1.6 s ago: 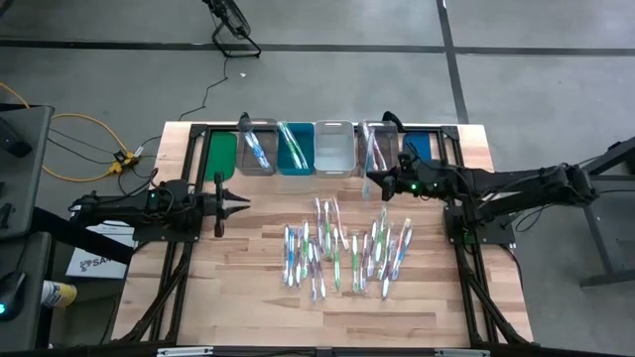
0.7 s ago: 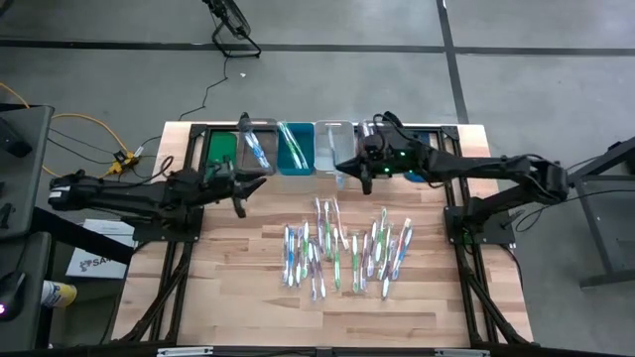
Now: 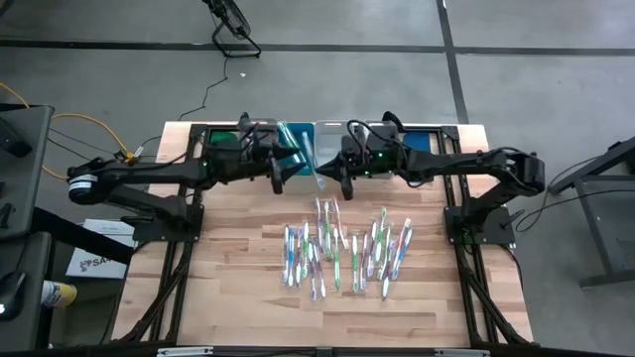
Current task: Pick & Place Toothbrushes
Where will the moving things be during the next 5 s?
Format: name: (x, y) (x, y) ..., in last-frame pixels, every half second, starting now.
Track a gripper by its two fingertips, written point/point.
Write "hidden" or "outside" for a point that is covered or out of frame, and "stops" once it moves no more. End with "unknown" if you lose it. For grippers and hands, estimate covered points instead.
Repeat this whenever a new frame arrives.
blue wrapped toothbrush: (313, 161) (312, 161) (311, 162) (299, 152) (271, 134) (257, 139) (255, 142) stops
robot's left gripper: (302, 151)/(307, 164) (313, 151)/(317, 165) (314, 158)/(314, 159) (306, 147)/(307, 147) (274, 124)/(274, 124) (259, 125)/(260, 126) (256, 130)/(263, 130) (253, 130)/(264, 131) (247, 136)/(259, 138) (254, 119)/(264, 126) (252, 105)/(261, 117)
robot's right gripper: (316, 171)/(316, 171) (312, 179)/(312, 179) (314, 175)/(314, 174) (332, 168)/(333, 165) (363, 154)/(368, 145) (368, 145)/(375, 138) (371, 147)/(379, 141) (373, 147)/(381, 141) (374, 147)/(382, 141) (379, 154)/(388, 150) (403, 193)/(414, 193)

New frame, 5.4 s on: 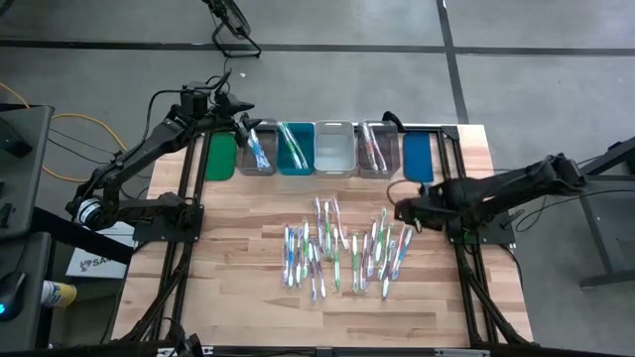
blue wrapped toothbrush: (402, 254) (402, 254) (405, 256) (408, 257) (408, 253) (391, 221) (378, 181) (374, 157) (365, 142) (357, 139) (345, 134)
robot's left gripper: (254, 106)/(262, 120) (255, 106)/(262, 121) (255, 107)/(261, 121) (255, 109)/(261, 123) (258, 112)/(263, 126) (268, 123)/(272, 137) (302, 135)/(303, 148) (327, 131)/(328, 142) (353, 119)/(353, 130) (356, 122)/(356, 131) (353, 124)/(354, 125)
robot's right gripper: (409, 223)/(421, 226) (407, 239)/(420, 242) (406, 247)/(419, 250) (409, 249)/(411, 250) (411, 249)/(411, 249) (396, 211)/(396, 211) (376, 173)/(376, 172) (372, 149)/(372, 148) (364, 134)/(364, 134) (353, 136)/(354, 136) (356, 135)/(356, 135)

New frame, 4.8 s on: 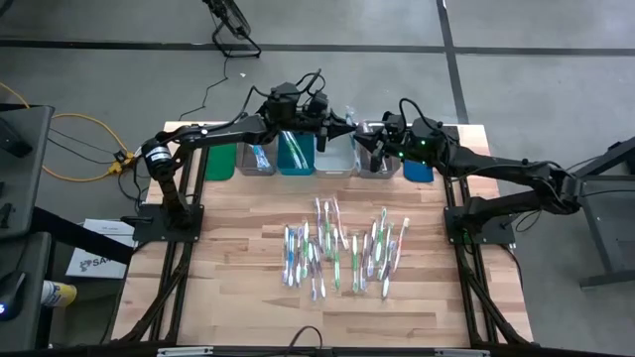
blue wrapped toothbrush: (353, 139) (332, 126) (312, 114) (285, 119) (276, 127) (265, 128) (251, 134) (251, 140) stops
robot's left gripper: (355, 127)/(355, 128) (344, 112)/(344, 112) (314, 103)/(314, 103) (288, 107)/(288, 107) (273, 113)/(274, 113) (256, 112)/(257, 112) (246, 123)/(247, 123) (246, 130)/(254, 129) (248, 127)/(257, 127) (250, 109)/(258, 117) (253, 110)/(259, 119)
robot's right gripper: (354, 136)/(354, 136) (371, 137)/(372, 136) (399, 137)/(407, 132) (399, 139)/(408, 135) (399, 139)/(407, 135) (399, 139)/(408, 135) (398, 140)/(407, 136) (393, 143)/(402, 138) (393, 143)/(401, 139) (407, 177)/(418, 178) (411, 195)/(423, 199)

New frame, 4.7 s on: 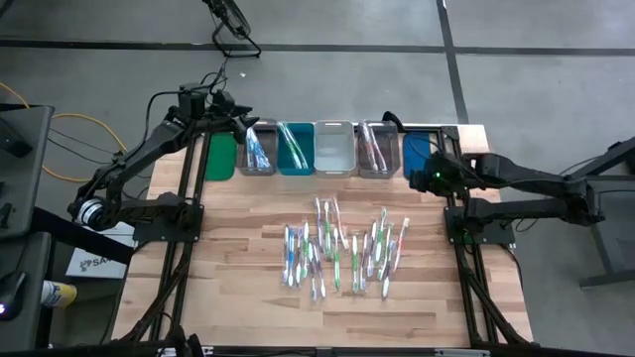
pink wrapped toothbrush: (400, 246) (400, 246) (400, 246) (400, 246) (403, 247) (402, 232) (394, 188) (386, 150) (379, 141) (378, 147) (379, 149)
robot's right gripper: (414, 187)/(426, 190) (408, 206)/(421, 210) (405, 220)/(418, 223) (402, 227)/(414, 231) (406, 232)/(410, 233) (406, 224)/(406, 224) (394, 177)/(395, 177) (377, 130)/(377, 130) (367, 124)/(367, 124) (372, 132)/(374, 132) (375, 138)/(385, 136)

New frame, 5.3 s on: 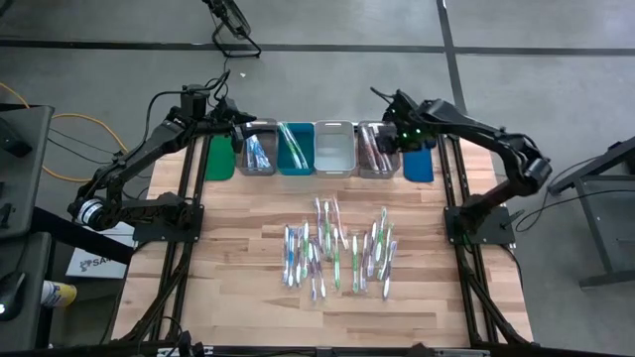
dark gray wrapped toothbrush: (389, 270) (389, 270) (389, 270) (389, 270) (389, 270) (389, 270) (395, 270) (390, 246) (376, 204) (361, 162) (348, 144)
robot's left gripper: (257, 119)/(261, 129) (258, 123)/(261, 134) (257, 131)/(259, 143) (257, 131)/(259, 143) (257, 131)/(259, 143) (257, 131)/(259, 143) (256, 132)/(258, 144) (257, 131)/(259, 143) (257, 130)/(259, 141) stops
robot's right gripper: (387, 154)/(399, 153) (392, 194)/(405, 193) (395, 232)/(408, 233) (394, 250)/(406, 252) (392, 247)/(404, 249) (389, 256)/(401, 258) (398, 256)/(400, 257) (396, 238)/(396, 238) (379, 183)/(379, 183) (360, 137)/(360, 137) (333, 122)/(333, 122)

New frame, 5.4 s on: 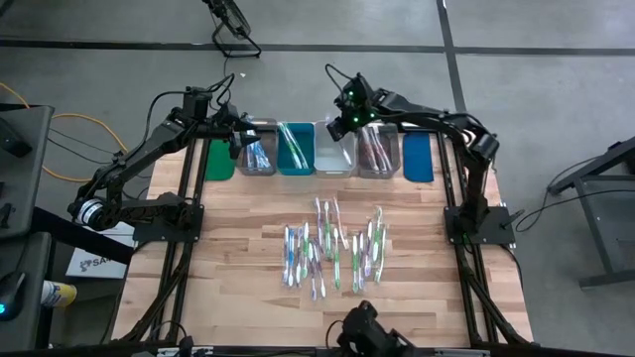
green wrapped toothbrush: (381, 254) (381, 254) (381, 254) (381, 254) (381, 254) (381, 254) (381, 254) (381, 254) (382, 247) (384, 236) (386, 225)
robot's left gripper: (257, 127)/(260, 138) (257, 127)/(260, 138) (257, 127)/(260, 138) (258, 128)/(260, 139) (271, 147)/(270, 161) (258, 151)/(258, 165) (253, 154)/(252, 168) (252, 155)/(252, 170) (252, 158)/(251, 173) (252, 158)/(251, 173) (262, 153)/(261, 167)
robot's right gripper: (330, 130)/(330, 130) (330, 133)/(334, 130) (336, 145)/(342, 143) (344, 155)/(350, 153) (351, 189)/(357, 186) (371, 203)/(379, 202) (385, 224)/(392, 225) (384, 235)/(391, 237) (380, 254)/(388, 255) (386, 256)/(387, 257) (391, 242)/(391, 242)

